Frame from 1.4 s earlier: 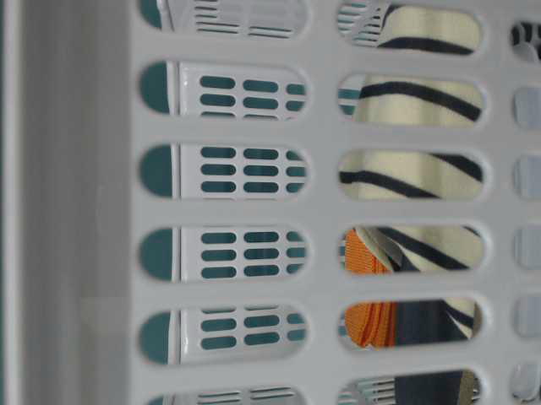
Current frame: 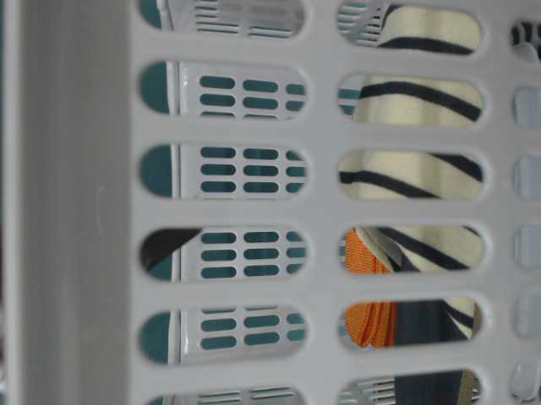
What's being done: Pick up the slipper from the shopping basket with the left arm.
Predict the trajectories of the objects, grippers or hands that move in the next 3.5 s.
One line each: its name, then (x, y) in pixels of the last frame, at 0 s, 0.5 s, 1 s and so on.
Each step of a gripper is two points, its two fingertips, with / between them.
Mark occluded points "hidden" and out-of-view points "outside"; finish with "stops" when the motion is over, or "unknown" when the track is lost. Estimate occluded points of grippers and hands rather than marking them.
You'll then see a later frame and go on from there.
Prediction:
cream and navy striped slipper: (423, 211) (431, 210) (428, 208) (315, 205) (174, 201) (64, 197) (66, 193) (68, 190)
left gripper: (207, 205)/(221, 216) (407, 186)/(389, 212) (432, 180)/(418, 207) outside outside outside outside outside

